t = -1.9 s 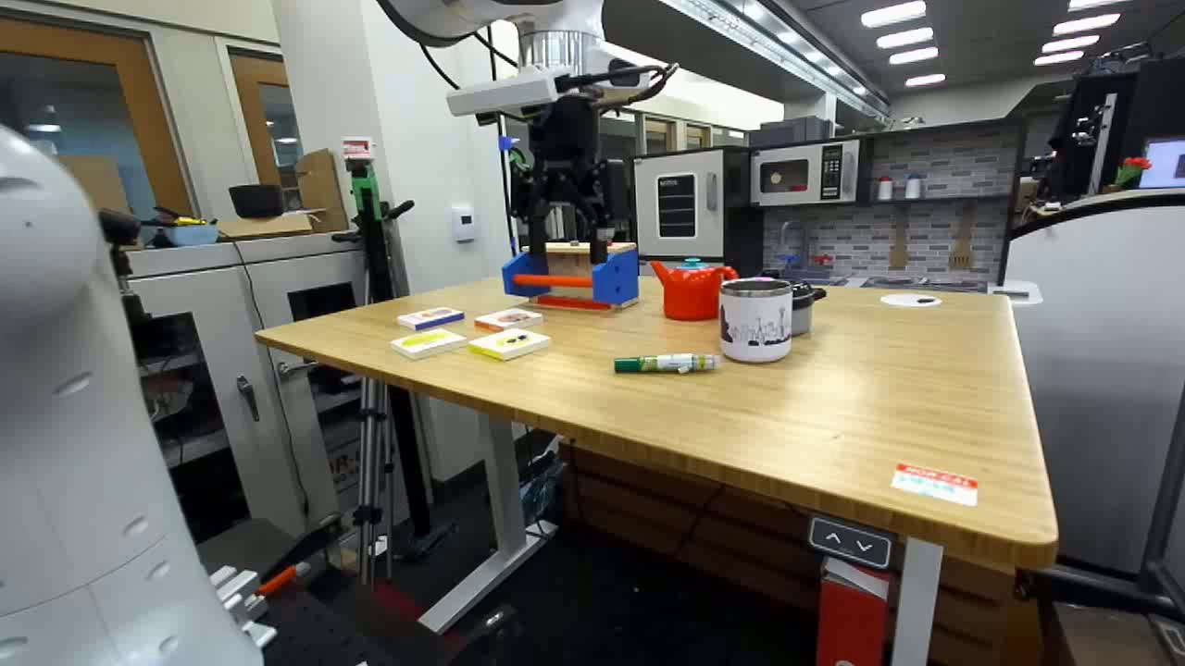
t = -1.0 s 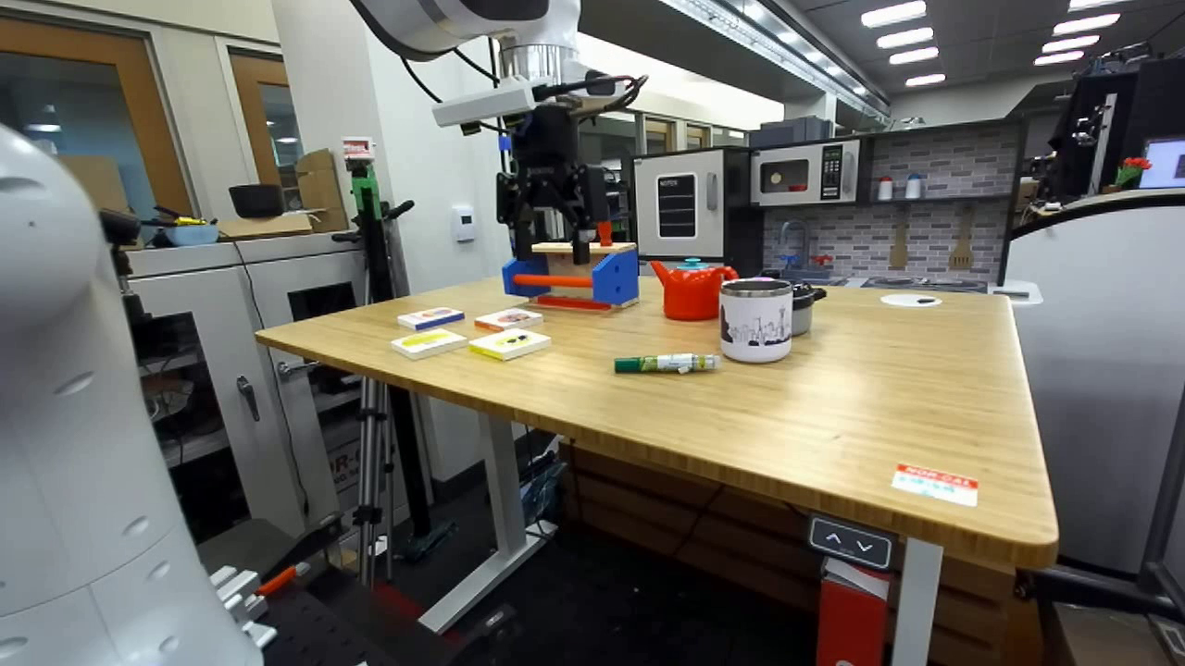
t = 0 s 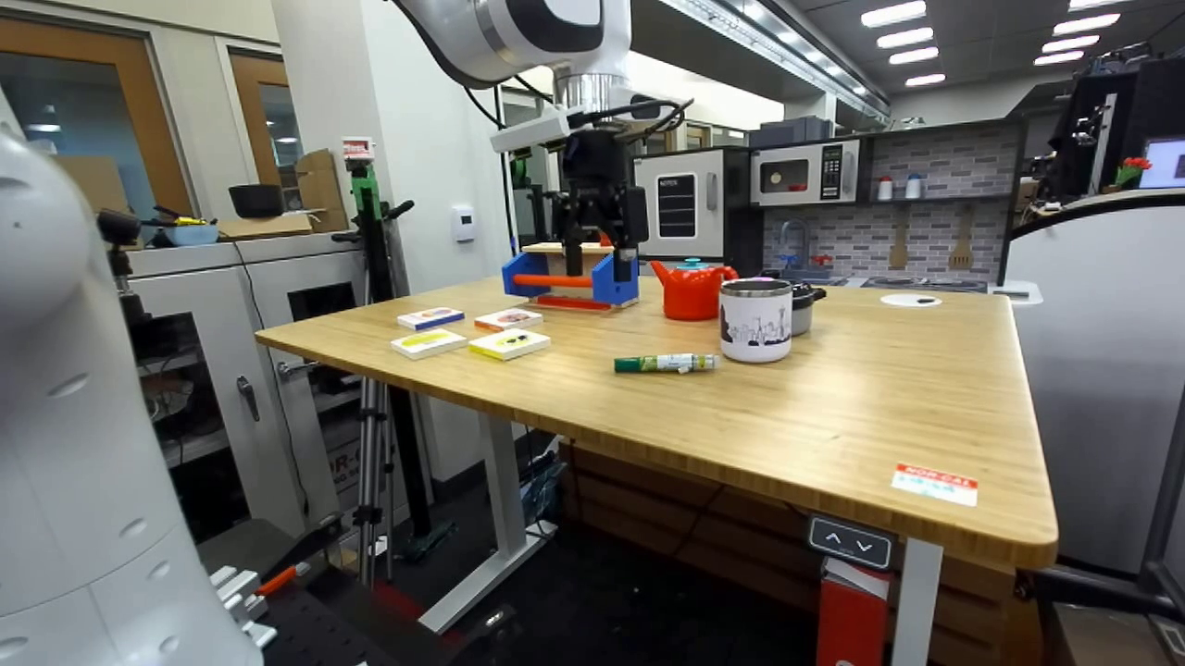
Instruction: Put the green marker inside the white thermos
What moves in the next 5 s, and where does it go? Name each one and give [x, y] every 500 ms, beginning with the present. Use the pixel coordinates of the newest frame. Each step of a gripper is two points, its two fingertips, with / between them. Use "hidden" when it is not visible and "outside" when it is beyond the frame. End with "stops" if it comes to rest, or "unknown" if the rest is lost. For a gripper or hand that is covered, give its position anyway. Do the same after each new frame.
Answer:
gripper: [621, 281]/[575, 277] [622, 283]/[577, 278] [622, 283]/[577, 278] [605, 294]/[585, 288] [595, 305]/[600, 298] [594, 305]/[600, 298] [595, 305]/[603, 298] [605, 320]/[612, 312] [633, 336]/[640, 328] [642, 344]/[650, 337] [643, 355]/[652, 347]

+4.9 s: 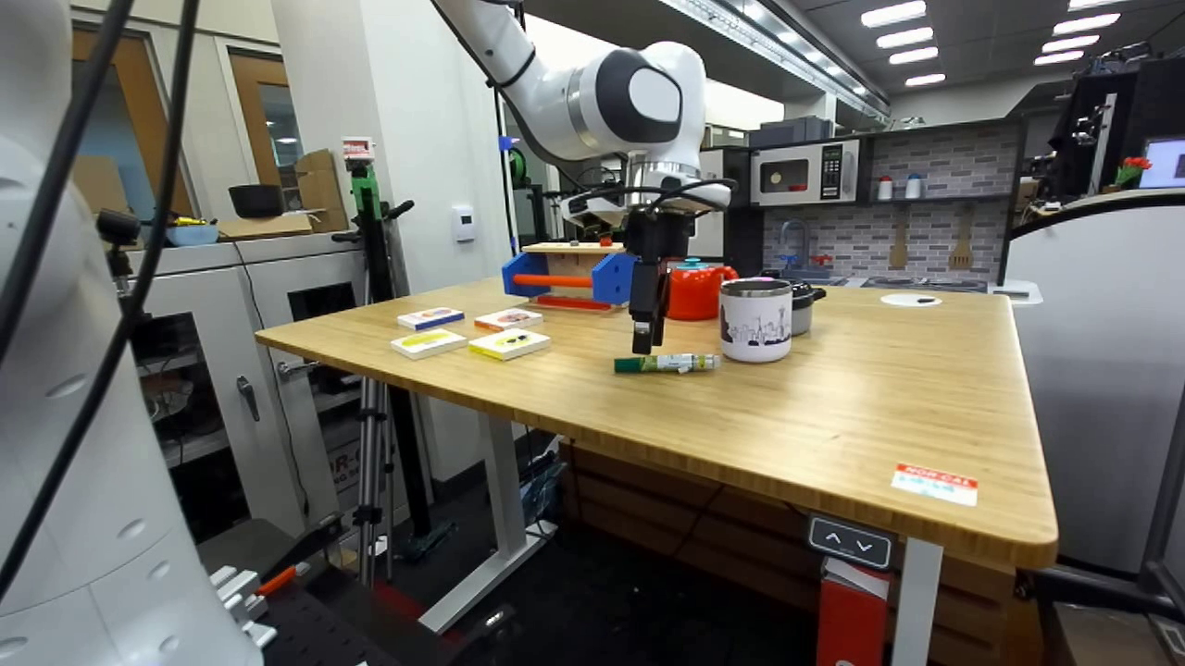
green marker: [667, 363] [667, 363] [667, 363] [667, 363] [667, 363] [667, 364] [665, 368] [653, 360] [637, 322] [623, 272] [604, 234]
gripper: [643, 354]/[651, 346] [641, 358]/[650, 350] [640, 364]/[649, 356] [640, 363]/[649, 354] [637, 370]/[646, 361] [646, 373]/[651, 367] [647, 374]/[650, 372] [636, 371]/[637, 369] [619, 334]/[619, 333] [609, 270]/[608, 270] [597, 249]/[595, 249]

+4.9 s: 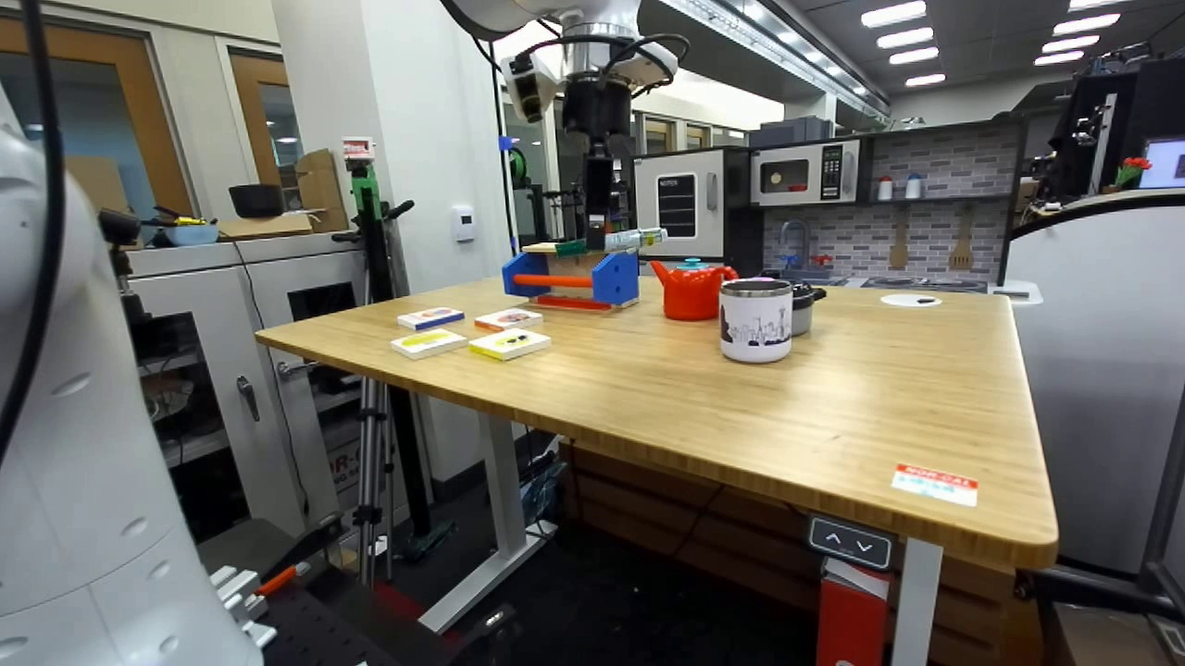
green marker: [611, 240] [583, 214] [555, 188] [529, 184] [529, 181] [534, 164] [544, 144] [584, 139] [641, 165] [664, 164] [683, 158]
gripper: [597, 250]/[595, 250] [587, 235]/[585, 236] [544, 181]/[541, 186] [516, 186]/[510, 191] [524, 181]/[516, 186] [528, 168]/[520, 173] [536, 145]/[528, 150] [571, 140]/[565, 146] [634, 169]/[629, 173] [657, 166]/[655, 170] [662, 165]/[661, 169]

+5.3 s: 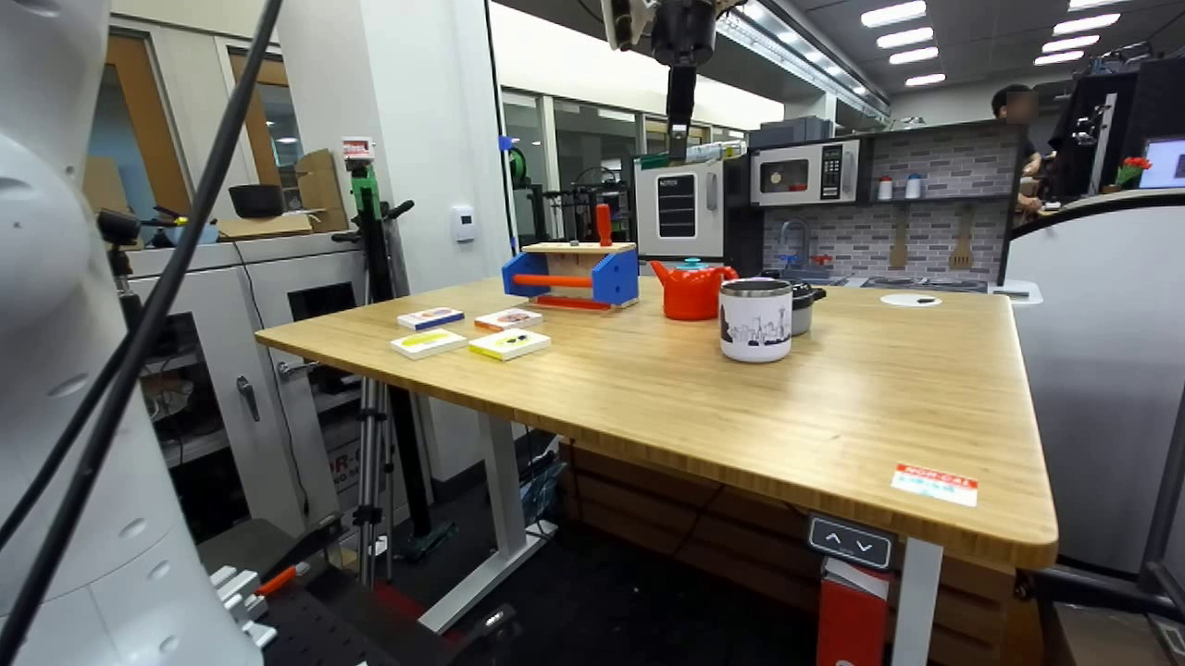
green marker: [693, 155] [722, 148] [741, 139] [760, 128] [759, 172] [756, 220] [778, 229] [786, 231] [796, 250] [796, 264] [764, 296]
gripper: [678, 162]/[677, 166] [704, 160]/[705, 165] [726, 168]/[729, 170] [741, 151]/[746, 152] [710, 168]/[714, 170] [721, 230]/[726, 232] [761, 246]/[766, 246] [769, 245]/[774, 245] [778, 267]/[782, 267] [777, 280]/[782, 280] [766, 277]/[777, 277]

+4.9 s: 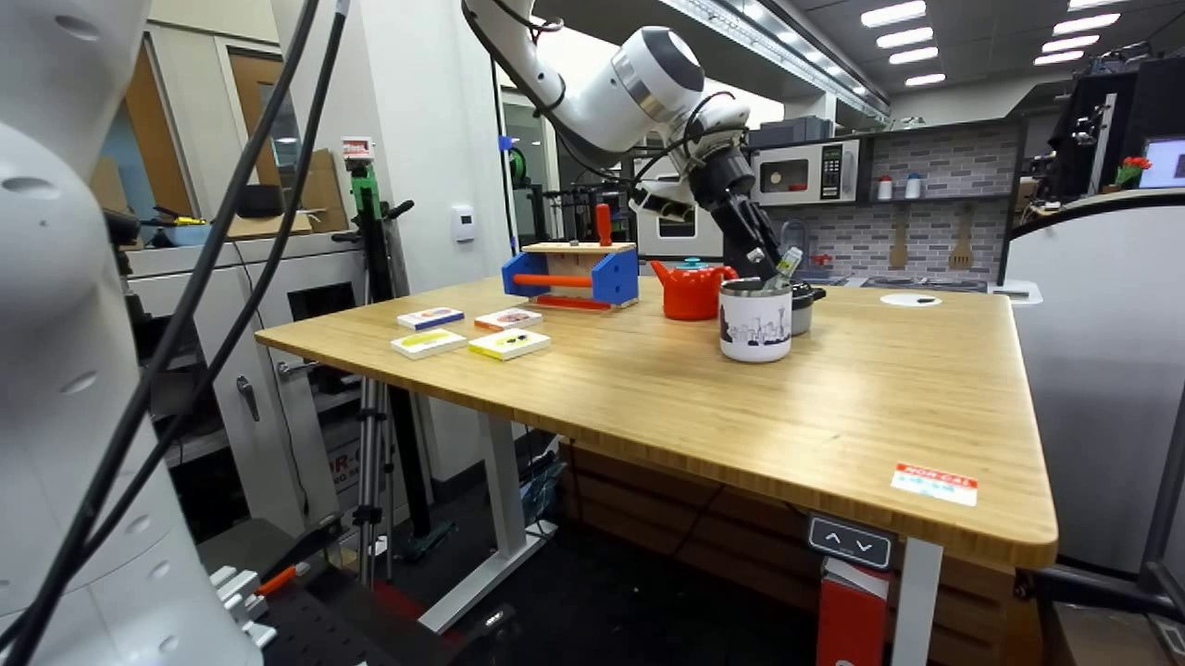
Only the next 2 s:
gripper: [769, 277]/[779, 278] [749, 269]/[766, 269] [729, 253]/[741, 255] [656, 251]/[661, 252] [580, 273]/[586, 273]

